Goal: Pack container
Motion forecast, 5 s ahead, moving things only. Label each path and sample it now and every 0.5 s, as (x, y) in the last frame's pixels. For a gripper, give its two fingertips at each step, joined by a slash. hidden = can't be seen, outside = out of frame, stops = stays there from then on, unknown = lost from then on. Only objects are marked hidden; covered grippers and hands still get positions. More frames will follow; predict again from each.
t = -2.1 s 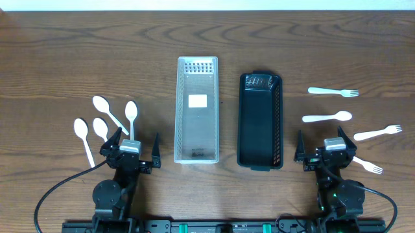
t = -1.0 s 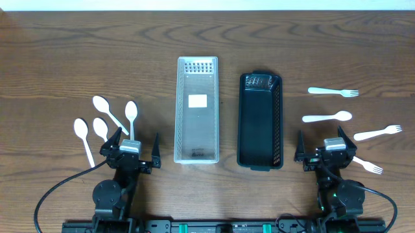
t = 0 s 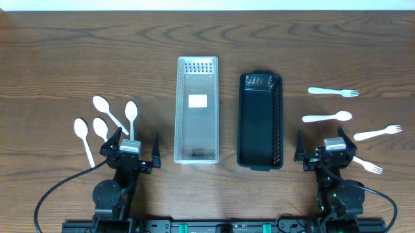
clear plastic basket: (196, 110) (196, 110) (196, 110) (196, 110) (196, 110) (198, 110) (203, 110) (208, 111) (207, 111) (207, 111) (198, 111)
black plastic basket: (260, 121) (260, 121) (260, 121) (260, 121) (260, 121) (260, 121) (257, 121) (252, 120) (251, 120) (251, 120) (241, 123)
robot's left gripper: (121, 129)/(156, 134) (112, 118)/(147, 118) (121, 100)/(154, 97) (140, 114)/(152, 112) (148, 113)/(149, 113) (166, 114)/(166, 114) (181, 118)/(181, 118) (181, 118)/(182, 118) (178, 114)/(179, 114) (163, 104)/(164, 104) (159, 100)/(160, 100)
robot's right gripper: (300, 130)/(337, 127) (311, 121)/(347, 123) (307, 97)/(343, 102) (302, 110)/(311, 112) (298, 114)/(298, 114) (286, 110)/(286, 110) (275, 108)/(275, 108) (270, 107)/(270, 107) (272, 110)/(274, 110) (276, 126)/(276, 126) (263, 127)/(264, 128)

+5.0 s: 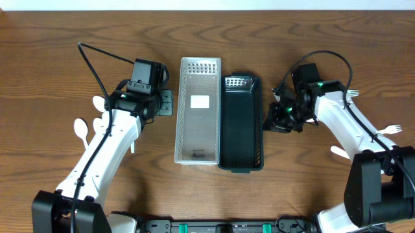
robot's left gripper: (159, 100)/(160, 100) (148, 104)/(164, 104) (130, 110)/(165, 108) stops
robot's right gripper: (263, 127)/(264, 128) (281, 110)/(298, 113) (341, 70)/(377, 80) (344, 88)/(372, 68) (334, 104)/(351, 83) (334, 102)/(350, 80) (328, 104)/(341, 86) (324, 105)/(335, 91) (325, 103)/(332, 94) (327, 99)/(331, 94) (331, 97)/(337, 93)

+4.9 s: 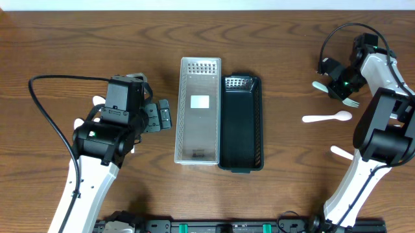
mint green plastic fork: (335, 95) (335, 95) (335, 95) (333, 82) (299, 93) (265, 104) (245, 116) (243, 129) stops
robot's right gripper: (331, 97)/(336, 93) (332, 98)/(336, 95) (333, 97)/(334, 96) (331, 81)/(333, 80) (293, 61)/(295, 61) (247, 91)/(249, 91) (240, 119)/(246, 119) (227, 112)/(247, 113) (301, 54)/(324, 81) (332, 79)/(342, 109) (332, 102)/(336, 129)

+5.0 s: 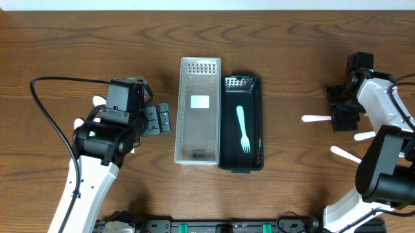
robot's right gripper: (332, 102)/(336, 129) (335, 104)/(336, 130) (332, 111)/(333, 136) (330, 113)/(334, 134) (334, 111)/(337, 131) (346, 106)/(348, 124) (345, 114)/(348, 130) (346, 118)/(348, 128) (346, 119)/(348, 128) (345, 115)/(348, 129) (343, 115)/(347, 129)

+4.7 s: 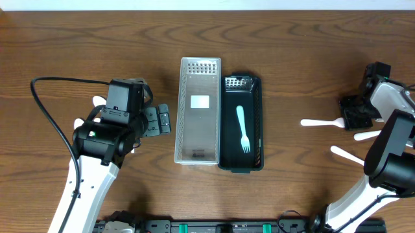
white plastic spoon: (326, 122) (326, 122) (326, 122) (326, 122) (303, 91) (247, 105) (233, 129) stops
robot's right gripper: (344, 115)/(347, 129) (341, 114)/(345, 128) (340, 117)/(343, 125) (340, 116)/(342, 124) (313, 55)/(321, 61) (237, 85)/(247, 86) (224, 112)/(233, 111) (253, 76)/(287, 82) (375, 92)/(383, 129) (359, 131)/(359, 160) (356, 146)/(357, 172)

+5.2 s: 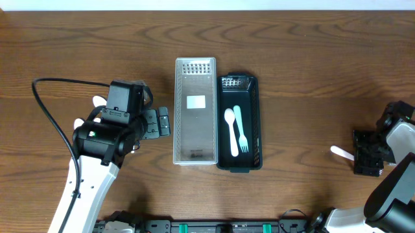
white plastic fork: (357, 160) (357, 160) (355, 164) (352, 157) (315, 111) (283, 91) (268, 105) (253, 119) (250, 122) stops
robot's right gripper: (357, 148)/(357, 174) (357, 157)/(357, 173) (357, 163)/(357, 168) (356, 164)/(356, 165) (327, 92)/(327, 93) (259, 94)/(260, 94) (246, 113)/(247, 113) (239, 116)/(252, 113) (276, 49)/(291, 52) (394, 62)/(408, 85) (391, 107)/(406, 130)

